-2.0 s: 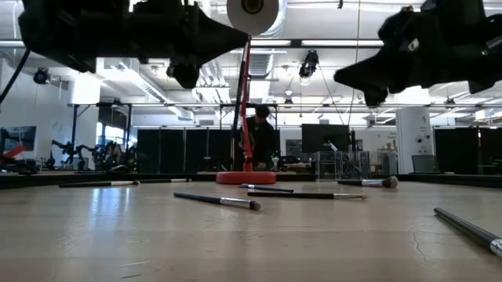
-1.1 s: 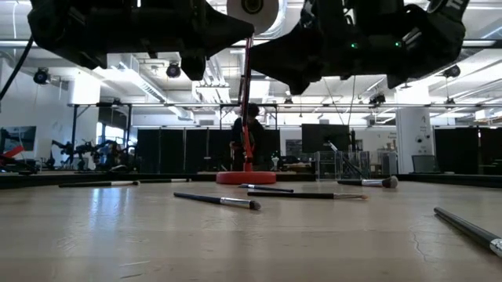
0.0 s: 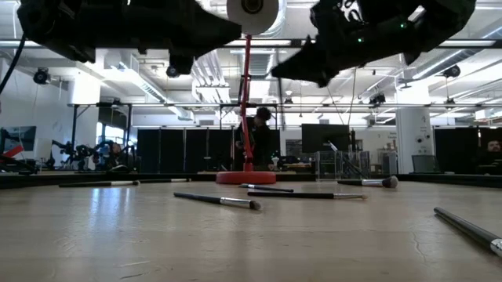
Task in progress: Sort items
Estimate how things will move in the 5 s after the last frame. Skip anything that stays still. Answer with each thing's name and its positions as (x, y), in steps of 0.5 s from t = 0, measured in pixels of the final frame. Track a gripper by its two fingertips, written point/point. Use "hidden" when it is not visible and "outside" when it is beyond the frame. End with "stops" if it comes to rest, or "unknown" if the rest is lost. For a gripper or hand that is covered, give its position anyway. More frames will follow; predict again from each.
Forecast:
thin black makeup brush: (280, 89) (333, 100) (341, 128) (343, 143) (344, 158) stops
long black makeup brush with pale tip: (307, 195) (307, 195) (307, 195) (307, 195) (307, 195) (307, 195) (307, 195) (307, 195) (307, 195) (300, 188) (278, 161)
robot's left gripper: (238, 38)/(239, 34) (219, 63)/(219, 61) (219, 64)/(219, 62) (219, 64)/(219, 63) (219, 67)/(219, 66) (219, 74)/(219, 72) (219, 79)/(219, 78) (218, 84)/(218, 83) (218, 86)/(218, 84) (218, 95)/(218, 93) (244, 114)/(244, 112)
robot's right gripper: (273, 73)/(274, 74) (328, 100)/(328, 100) (335, 124)/(336, 124) (337, 144)/(338, 144) (340, 137)/(345, 137) (344, 123)/(344, 123) (357, 124)/(357, 124) (363, 151)/(363, 151) (359, 194)/(354, 191) (358, 194)/(358, 194) (324, 150)/(324, 150)

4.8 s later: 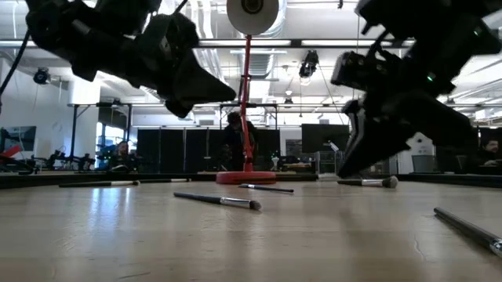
long black makeup brush with pale tip: (291, 178) (257, 136) (253, 131) (251, 115) (250, 81) (249, 59) (249, 56) (249, 58) (249, 57) (261, 57) (294, 77)
robot's left gripper: (233, 97)/(233, 96) (260, 131)/(262, 127) (254, 143)/(256, 141) (248, 154)/(248, 154) (252, 89)/(252, 89) (268, 66)/(268, 65) (268, 66)/(268, 66) (268, 69)/(268, 69) (269, 69)/(269, 69) (258, 72)/(259, 69) (221, 92)/(222, 90)
robot's right gripper: (340, 173)/(340, 173) (308, 128)/(308, 128) (301, 116)/(301, 116) (310, 117)/(309, 117) (319, 99)/(319, 99) (298, 37)/(297, 43) (262, 17)/(263, 26) (256, 30)/(258, 36) (248, 16)/(250, 24) (255, 28)/(255, 28) (294, 59)/(294, 59)

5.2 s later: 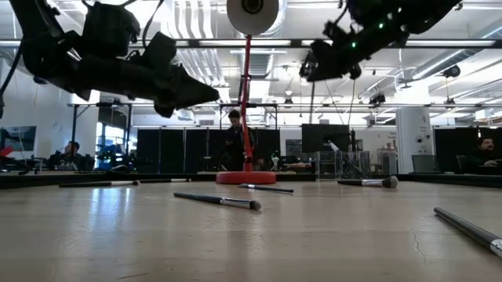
long black makeup brush with pale tip: (313, 91) (335, 123) (343, 144) (344, 156) stops
thick makeup brush with fluffy head: (368, 183) (368, 183) (368, 183) (368, 183) (368, 183) (368, 183) (368, 183) (365, 183) (342, 164) (311, 149) (279, 135)
robot's left gripper: (216, 96)/(217, 95) (217, 97)/(217, 96) (216, 98)/(217, 97) (216, 100)/(216, 99) (216, 106)/(216, 106) (218, 121)/(218, 121) (224, 122)/(224, 121) (223, 122)/(224, 121) (229, 133)/(229, 133) (241, 118)/(241, 120) (228, 131)/(227, 133)
robot's right gripper: (309, 81)/(309, 81) (331, 115)/(331, 115) (337, 135)/(337, 135) (339, 135)/(344, 135) (348, 129)/(348, 129) (376, 152)/(377, 152) (386, 173)/(391, 173) (389, 190)/(392, 189) (365, 167)/(366, 167) (336, 161)/(336, 161) (306, 140)/(306, 139)

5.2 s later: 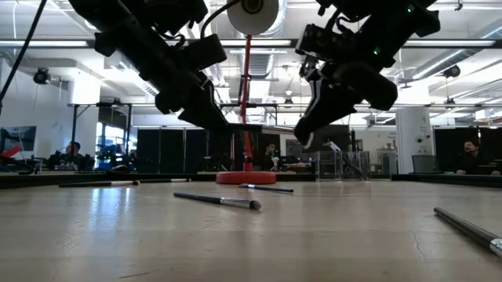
thick makeup brush with fluffy head: (267, 130) (265, 124) (262, 105) (259, 46) (282, 37) (282, 36) (283, 36) (284, 39) (302, 51) (319, 92) (321, 128)
robot's left gripper: (228, 131)/(227, 133) (225, 135)/(225, 136) (233, 129)/(233, 129) (248, 70)/(248, 69) (278, 62)/(278, 61) (275, 63)/(275, 61) (275, 65)/(275, 64) (276, 69)/(276, 67) (269, 82)/(271, 77) (254, 80)/(255, 76) (254, 85)/(255, 81)
robot's right gripper: (301, 133)/(301, 132) (299, 129)/(299, 128) (319, 88)/(317, 86) (317, 60)/(317, 62) (308, 45)/(309, 53) (296, 47)/(298, 57) (288, 30)/(291, 41) (280, 22)/(282, 30) (294, 28)/(295, 29) (313, 84)/(314, 85) (310, 129)/(311, 129)

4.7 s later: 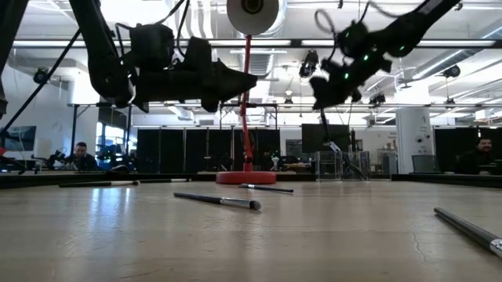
thick makeup brush with fluffy head: (322, 114) (321, 136) (327, 147) (327, 148) (327, 150) (325, 158) stops
black makeup brush with small dark tip: (100, 184) (100, 184) (100, 184) (100, 184) (100, 184) (100, 184) (100, 184) (100, 184) (100, 184) (100, 184) (112, 177)
robot's left gripper: (254, 84)/(255, 80) (254, 86)/(255, 82) (254, 85)/(255, 82) (254, 85)/(255, 82) (254, 85)/(255, 82) (252, 87)/(254, 83) (223, 92)/(225, 90) (150, 140)/(150, 140) (127, 164)/(129, 165) (133, 175)/(135, 177) (132, 179)/(133, 179)
robot's right gripper: (313, 109)/(314, 109) (312, 134)/(313, 134) (316, 142)/(318, 142) (316, 142)/(318, 142) (317, 143)/(320, 143) (315, 134)/(319, 134) (330, 105)/(330, 105) (342, 98)/(342, 98) stops

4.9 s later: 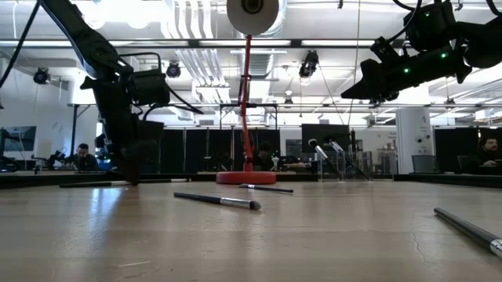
black makeup brush with small dark tip: (100, 184) (159, 149) (216, 107) (271, 87) (273, 88) (275, 89) (309, 100) (325, 131) (325, 144) (326, 150) (326, 151)
robot's left gripper: (132, 180)/(132, 181) (188, 121)/(188, 121) (225, 72)/(225, 72) (269, 53)/(269, 53) (269, 54)/(269, 54) (269, 55)/(269, 55) (254, 62)/(254, 59) (245, 59)/(245, 56) (246, 65)/(246, 62) stops
robot's right gripper: (341, 96)/(341, 96) (342, 98)/(342, 98) (335, 90)/(335, 90) (306, 74)/(306, 76) (266, 72)/(267, 79) (264, 80)/(264, 81) (298, 92)/(299, 92) (315, 125)/(316, 125) (314, 140)/(314, 140) (317, 145)/(317, 145) (316, 147)/(319, 147)

